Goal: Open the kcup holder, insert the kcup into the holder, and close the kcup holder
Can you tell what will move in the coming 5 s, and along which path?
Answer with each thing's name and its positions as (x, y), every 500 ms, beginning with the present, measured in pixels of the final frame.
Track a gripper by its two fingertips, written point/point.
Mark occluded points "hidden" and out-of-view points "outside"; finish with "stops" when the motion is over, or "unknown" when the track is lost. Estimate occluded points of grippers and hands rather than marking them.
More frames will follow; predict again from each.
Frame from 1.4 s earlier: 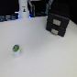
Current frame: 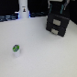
black k-cup holder drawer with silver handle: (58, 21) (58, 21) (58, 21) (58, 21) (58, 21) (57, 21) (57, 22) (57, 23) (57, 24) (57, 26) (56, 27)
robot gripper with teal finger pads: (50, 12)/(61, 13) (52, 15)/(62, 17) (53, 18)/(62, 21) (53, 22)/(62, 25) (53, 23)/(61, 26) (53, 23)/(61, 26) (53, 24)/(61, 26) (53, 25)/(60, 28) (51, 29)/(60, 31) (50, 32)/(59, 35) (49, 33)/(59, 37)

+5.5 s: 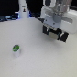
robot gripper with teal finger pads: (49, 35)/(58, 39) (48, 35)/(58, 40) (47, 35)/(58, 42) (42, 36)/(54, 45) (38, 37)/(45, 50) (34, 37)/(37, 53) (30, 38)/(31, 54) (26, 39)/(25, 55) (21, 40)/(20, 56) (18, 42)/(16, 58) (16, 44)/(13, 60)

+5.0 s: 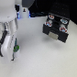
white k-cup with green lid: (16, 51) (17, 51) (18, 51) (21, 45) (31, 31) (40, 19) (47, 11) (53, 10) (58, 10) (58, 13) (57, 17)
robot gripper with teal finger pads: (16, 44)/(13, 60) (18, 46)/(17, 57) (19, 47)/(18, 56) (24, 41)/(21, 47) (30, 26)/(33, 33) (39, 13)/(43, 19) (46, 7)/(52, 10) (50, 7)/(56, 9) (55, 6)/(61, 9) (56, 9)/(62, 12) (55, 13)/(61, 15)

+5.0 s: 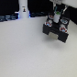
white k-cup with green lid: (57, 17) (57, 20) (57, 21) (57, 23) (56, 24) (56, 24) (56, 24) (56, 24) hidden hidden hidden
black k-cup holder drawer with silver handle: (56, 28) (56, 28) (56, 28) (56, 28) (56, 28) (56, 28) (56, 28) (56, 28) (56, 27) (56, 27) (57, 25)
robot gripper with teal finger pads: (55, 13)/(61, 15) (55, 16)/(61, 18) (55, 17)/(62, 20) (54, 18)/(64, 21) (54, 19)/(65, 22) (52, 20)/(64, 24) (49, 25)/(62, 30) (49, 30)/(62, 34) (50, 32)/(62, 35) (51, 35)/(62, 36) (53, 33)/(62, 33)

